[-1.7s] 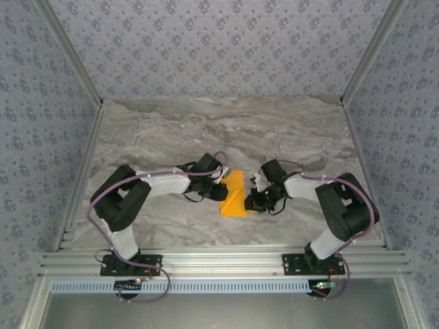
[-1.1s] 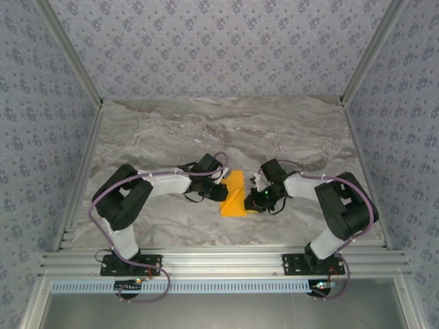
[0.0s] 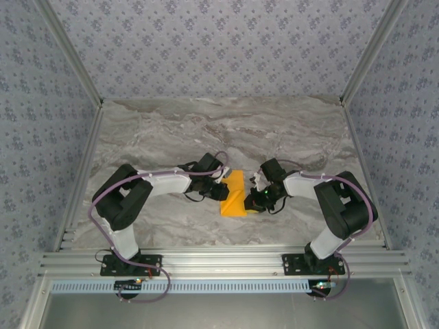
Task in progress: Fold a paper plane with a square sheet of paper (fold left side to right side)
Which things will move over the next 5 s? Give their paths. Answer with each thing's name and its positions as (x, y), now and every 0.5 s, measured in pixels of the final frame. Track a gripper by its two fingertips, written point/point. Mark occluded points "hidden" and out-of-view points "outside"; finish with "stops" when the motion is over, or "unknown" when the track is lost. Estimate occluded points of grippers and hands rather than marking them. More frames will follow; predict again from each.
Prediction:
robot's right gripper: (244, 211)/(245, 211) (244, 211)/(245, 211) (244, 210)/(245, 210) (235, 191)/(236, 191) (231, 194)/(232, 194) (235, 196)/(235, 197) (235, 197)/(236, 197) (233, 194)/(236, 195) (239, 202)/(242, 203) stops

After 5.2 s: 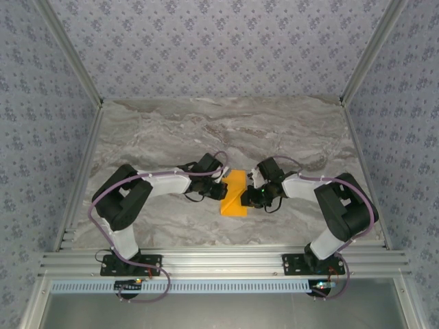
robot's left gripper: (224, 195)/(224, 195) (225, 194)/(225, 194) (226, 195)/(226, 195) (226, 195)/(226, 195) (227, 194)/(227, 194) (227, 195)/(228, 195) (224, 185)/(228, 186) (231, 203)/(235, 204) (228, 209)/(231, 209) (226, 211)/(229, 212) (219, 217)/(220, 217)
robot's right gripper: (241, 205)/(243, 206) (241, 205)/(243, 206) (241, 204)/(244, 204) (233, 189)/(235, 189) (233, 193)/(235, 194) stops

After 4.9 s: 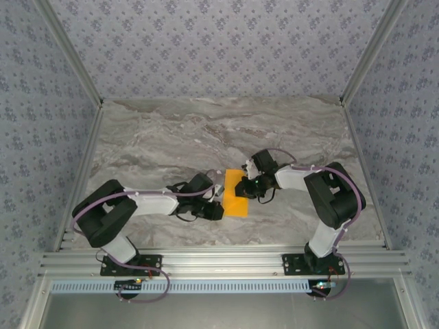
robot's left gripper: (221, 216)/(222, 216) (227, 203)/(228, 203) (226, 209)/(227, 209) (226, 209)/(227, 210) (226, 209)/(227, 210) (226, 209)/(227, 209) (226, 209)/(227, 209) (226, 209)/(227, 209) (234, 202)/(235, 202) (234, 205)/(235, 205) (228, 210)/(229, 210)
robot's right gripper: (235, 196)/(237, 196) (235, 196)/(237, 196) (235, 195)/(237, 196) (232, 201)/(233, 201) (232, 205)/(233, 206) (239, 199)/(240, 199) (251, 190)/(252, 191) (238, 195)/(239, 196) stops

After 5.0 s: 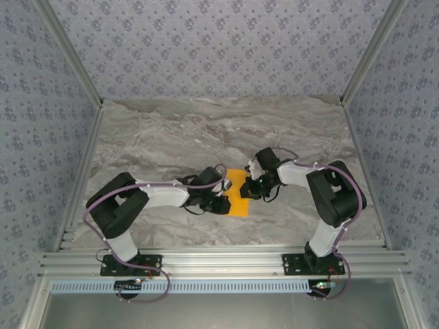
orange paper sheet: (236, 193) (236, 193) (236, 192) (237, 189) (238, 182) (227, 162) (215, 147) (211, 155) (198, 172) (207, 187) (217, 191)
robot's left gripper: (227, 211)/(228, 211) (216, 209)/(218, 210) (224, 191)/(231, 191) (220, 189)/(229, 190) (200, 174)/(213, 172) (203, 158)/(211, 157) (210, 158)/(211, 158) (206, 168)/(206, 168) (195, 183)/(195, 183) (211, 194)/(211, 194) (223, 198)/(225, 199)
robot's right gripper: (240, 198)/(242, 198) (238, 193)/(243, 194) (243, 182)/(252, 185) (236, 191)/(242, 194) (239, 174)/(239, 175) (225, 145)/(225, 145) (219, 148)/(219, 148) (246, 142)/(255, 142) (294, 154)/(312, 159) (300, 157)/(320, 163) (297, 162)/(316, 167)

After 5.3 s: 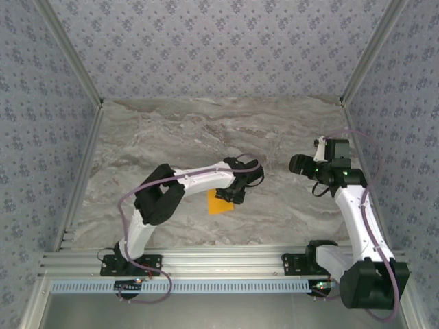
robot's left gripper: (222, 196)/(232, 199) (211, 186)/(227, 186) (204, 192)/(216, 187) (208, 194)/(219, 188) (211, 192)/(216, 190) (212, 190)/(214, 189) (212, 191)/(214, 189) (205, 190)/(211, 186) (207, 178)/(213, 176) (220, 177)/(224, 176) (221, 181)/(225, 180)
robot's right gripper: (292, 163)/(311, 169) (260, 172)/(275, 174) (236, 182)/(250, 182) (236, 182)/(250, 182) (234, 198)/(247, 191) (220, 220)/(230, 201) (213, 214)/(221, 198) (216, 208)/(216, 208) (217, 206)/(217, 206) (215, 204)/(215, 204) (219, 202)/(219, 202)

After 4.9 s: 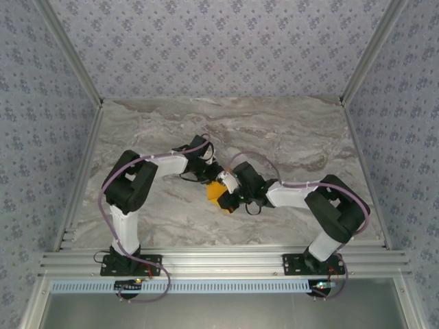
robot's right gripper: (217, 203)/(218, 203) (222, 198)/(222, 198) (225, 197)/(226, 197) (227, 195)/(227, 195) stops

